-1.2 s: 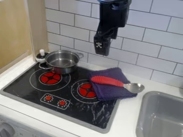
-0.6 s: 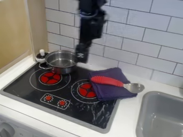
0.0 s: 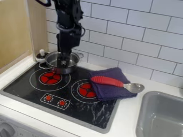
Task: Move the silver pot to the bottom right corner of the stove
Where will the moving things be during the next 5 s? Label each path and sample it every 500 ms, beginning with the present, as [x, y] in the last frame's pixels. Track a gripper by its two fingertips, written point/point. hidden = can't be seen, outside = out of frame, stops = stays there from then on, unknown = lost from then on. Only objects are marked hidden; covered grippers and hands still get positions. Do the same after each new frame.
silver pot: [62, 62] [62, 62] [62, 62] [61, 61] [60, 61] [60, 52] [75, 71] [90, 90] [97, 100] [101, 107] [105, 115]
black robot gripper: [62, 69]/[66, 61] [59, 76]/[63, 65] [58, 78]/[60, 66] [59, 77]/[60, 68] [59, 76]/[61, 70] [58, 68]/[59, 62] [66, 93]/[69, 86] [75, 118]/[78, 110] [80, 126]/[83, 120] [84, 131]/[87, 127] [87, 135]/[91, 134]

